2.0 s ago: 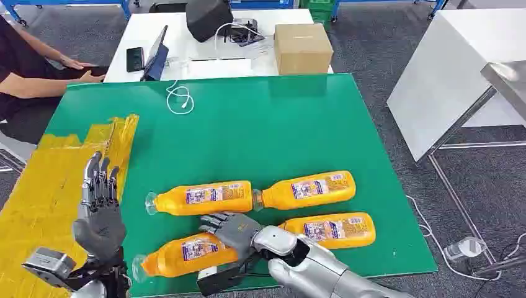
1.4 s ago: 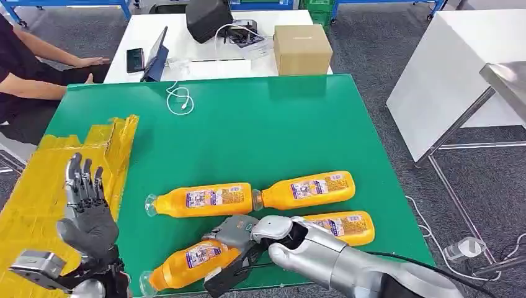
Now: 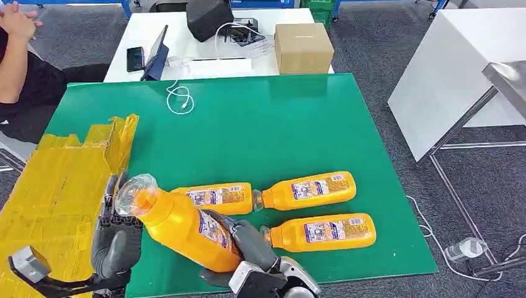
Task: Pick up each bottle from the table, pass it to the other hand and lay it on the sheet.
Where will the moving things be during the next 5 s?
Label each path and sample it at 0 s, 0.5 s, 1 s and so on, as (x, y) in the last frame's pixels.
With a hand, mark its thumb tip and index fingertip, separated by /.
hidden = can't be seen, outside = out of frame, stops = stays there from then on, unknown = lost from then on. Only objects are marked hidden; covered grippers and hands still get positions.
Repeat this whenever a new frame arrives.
orange detergent bottle: (184, 228) (165, 235) (163, 235) (155, 226) (127, 189) (104, 179) (92, 193) (80, 206) (71, 220) (78, 220) (76, 219)
left robot hand: (121, 234)/(113, 176) (162, 253)/(143, 179) (167, 252)/(147, 192) (169, 243)/(144, 196) (154, 200)/(109, 167) (129, 191)/(99, 157) (122, 199)/(106, 167) (115, 209)/(109, 176) (109, 225)/(102, 179) (103, 213)/(109, 174) (99, 198)/(118, 160)
right robot hand: (203, 274)/(202, 212) (192, 282)/(184, 219) (187, 278)/(180, 218) (186, 268)/(179, 209) (197, 233)/(192, 170) (206, 216)/(203, 158) (206, 218)/(199, 164) (208, 222)/(196, 172) (215, 234)/(196, 189) (209, 227)/(203, 189) (221, 225)/(217, 191)
person's right hand: (14, 3)/(37, 13) (69, 49)/(84, 45) (67, 76)/(79, 77) (69, 94)/(80, 97) (87, 72)/(104, 73) (99, 45)/(110, 45) (111, 55)/(123, 54) (120, 63)/(134, 61) (118, 63)/(133, 62) (118, 56)/(126, 63) (112, 51)/(124, 58)
person's left hand: (20, 16)/(41, 23) (37, 0)/(60, 6) (19, 2)/(32, 3) (5, 8)/(8, 7) (10, 35)/(2, 40) (18, 45)/(13, 55) (42, 50)/(46, 58) (61, 55)/(73, 60) (65, 57)/(76, 61) (71, 72)/(84, 73) (71, 75)/(84, 77)

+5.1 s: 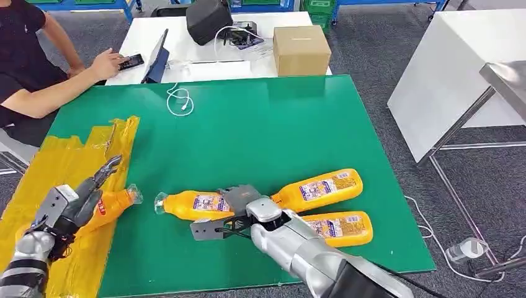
orange detergent bottle: (76, 219) (76, 219) (76, 218) (79, 178) (84, 114) (95, 61) (125, 58) stops
orange detergent bottle: (210, 206) (204, 187) (198, 159) (177, 166) (144, 196) (116, 221) (115, 223) (115, 224) (122, 218) (94, 225) (78, 238)
left robot hand: (99, 195)/(120, 157) (62, 185)/(95, 144) (57, 187)/(82, 145) (84, 202)/(92, 153) (119, 223)/(111, 161) (147, 240)/(128, 171) (145, 240)/(135, 186) (145, 240)/(134, 194) (147, 234)/(131, 190) (111, 241)/(105, 201) (99, 255)/(96, 213)
right robot hand: (224, 224)/(219, 192) (218, 213)/(219, 177) (207, 199)/(219, 153) (191, 209)/(201, 156) (172, 233)/(170, 179) (157, 252)/(145, 197) (156, 254)/(143, 199) (156, 254)/(145, 200) (174, 238)/(164, 175) (214, 212)/(212, 149) (254, 211)/(245, 154)
person's right hand: (111, 49)/(124, 58) (54, 120)/(63, 122) (41, 190)/(41, 203) (61, 174)/(64, 192) (76, 120)/(87, 133) (94, 76)/(109, 84) (112, 65)/(122, 74) (107, 51)/(118, 56) (105, 52)/(116, 56) (101, 59)/(111, 63) (88, 81)/(95, 89)

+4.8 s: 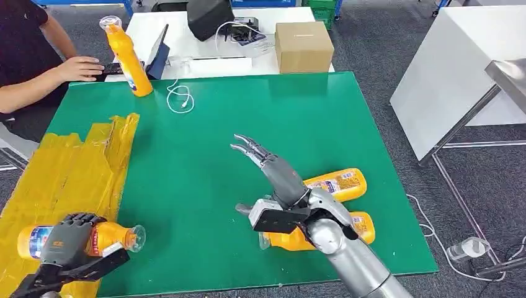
orange detergent bottle: (128, 58) (128, 58) (128, 58) (128, 58) (128, 58) (128, 58) (123, 65) (120, 69) (120, 68) (122, 65) (123, 63)
orange detergent bottle: (79, 240) (78, 236) (76, 234) (45, 220) hidden (69, 61) (83, 69) (94, 75) (94, 74) (94, 71) (95, 68)
orange detergent bottle: (320, 231) (320, 231) (320, 231) (320, 231) (320, 231) (320, 231) (307, 224) (297, 218) (276, 214) (219, 207) (163, 200)
orange detergent bottle: (316, 191) (316, 191) (318, 191) (318, 191) (318, 191) (318, 191) (305, 185) (297, 181) (298, 182) stops
left robot hand: (103, 256)/(99, 217) (92, 253)/(91, 207) (58, 242)/(63, 195) (16, 242)/(24, 190) (3, 249)/(12, 191) (1, 250)/(8, 191) (0, 239)/(13, 182) (0, 229)/(17, 172) (19, 225)/(33, 166) (68, 221)/(71, 161) (116, 217)/(109, 157)
right robot hand: (237, 207)/(231, 146) (281, 218)/(265, 166) (304, 247)/(284, 197) (315, 263)/(294, 211) (328, 261)/(311, 209) (338, 260)/(325, 211) (322, 248)/(308, 206) (308, 237)/(294, 202) (288, 234)/(277, 198) (239, 233)/(230, 190) (189, 232)/(183, 183)
person's right hand: (98, 60)/(104, 67) (74, 112)/(80, 120) (51, 177)/(39, 201) (24, 191)/(18, 214) outside (74, 77)/(93, 88) (74, 69)/(89, 79) (79, 69)/(91, 78) (89, 78)/(100, 85) (89, 76)/(101, 83) (89, 73)/(102, 80)
person's left hand: outside (77, 82)/(90, 84) (77, 80)/(90, 82) (76, 80)/(91, 82) (76, 80)/(90, 82) outside outside (62, 82)/(75, 85) (62, 83)/(76, 85) (64, 80)/(77, 82) (66, 77)/(79, 79)

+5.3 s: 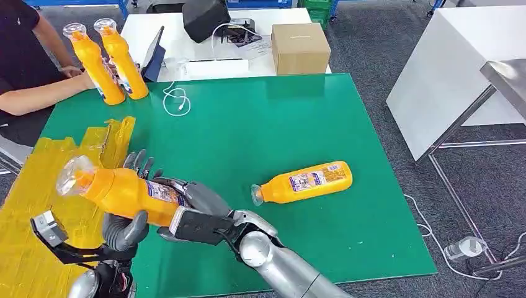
orange detergent bottle: (129, 195) (127, 199) (126, 203) (121, 199) (107, 202) (81, 216) (96, 210) (98, 211) (68, 196) (30, 176) (8, 150)
orange detergent bottle: (303, 183) (303, 183) (303, 183) (303, 183) (303, 183) (303, 183) (303, 183) (303, 183) (302, 185) (300, 187) (290, 185)
left robot hand: (145, 215)/(132, 154) (148, 217)/(134, 168) (152, 220)/(136, 181) (143, 215)/(120, 178) (127, 216)/(105, 182) (100, 226)/(90, 195) (103, 226)/(99, 179) (103, 221)/(102, 179) (96, 214)/(100, 173) (88, 206)/(97, 165) (83, 201)/(96, 157)
right robot hand: (159, 231)/(155, 179) (157, 235)/(145, 180) (154, 238)/(136, 182) (195, 216)/(184, 166) (230, 201)/(222, 155) (253, 194)/(246, 149) (267, 190)/(259, 147) (283, 199)/(273, 153) (294, 202)/(285, 160) (304, 204)/(297, 166) (302, 205)/(299, 169)
person's right hand: (89, 72)/(102, 78) (89, 72)/(102, 78) (89, 72)/(102, 78) (89, 72)/(102, 78) (88, 71)/(102, 78) (87, 70)/(101, 77) (37, 117)/(52, 128) (64, 182)/(48, 209) outside outside outside
person's left hand: (67, 75)/(81, 77) (67, 75)/(81, 77) (67, 75)/(81, 77) (67, 75)/(81, 77) (67, 75)/(80, 78) (67, 76)/(80, 78) (72, 82)/(85, 86) stops

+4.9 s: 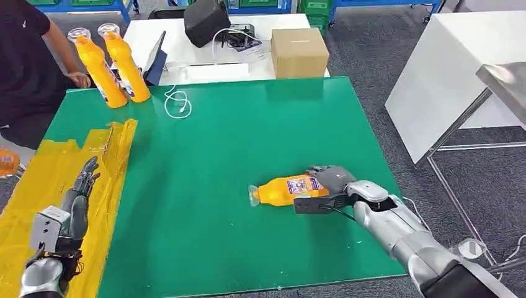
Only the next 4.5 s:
orange detergent bottle: (0, 161) (42, 109) (75, 67) (76, 67) (77, 67) (78, 67) (78, 67) (80, 67) stops
orange detergent bottle: (299, 189) (253, 172) (210, 162) (177, 179) (143, 196) (130, 202) (148, 193) (124, 204) (99, 215) (75, 226)
left robot hand: (82, 200)/(95, 158) (89, 207)/(100, 154) (98, 213)/(107, 152) (118, 216)/(118, 159) (139, 220)/(129, 166) (156, 218)/(136, 170) (168, 208)/(136, 171) (149, 214)/(118, 176) (131, 220)/(101, 180) (113, 226)/(84, 184)
right robot hand: (311, 206)/(307, 171) (266, 201)/(270, 162) (225, 200)/(235, 158) (198, 213)/(203, 171) (172, 225)/(171, 185) (163, 230)/(158, 189) (178, 224)/(174, 178) (186, 220)/(183, 168) (193, 216)/(192, 159) (201, 212)/(201, 149)
person's right hand: outside outside (81, 86)/(95, 103) (82, 83)/(96, 97) (83, 81)/(96, 91) (84, 79)/(96, 87) stops

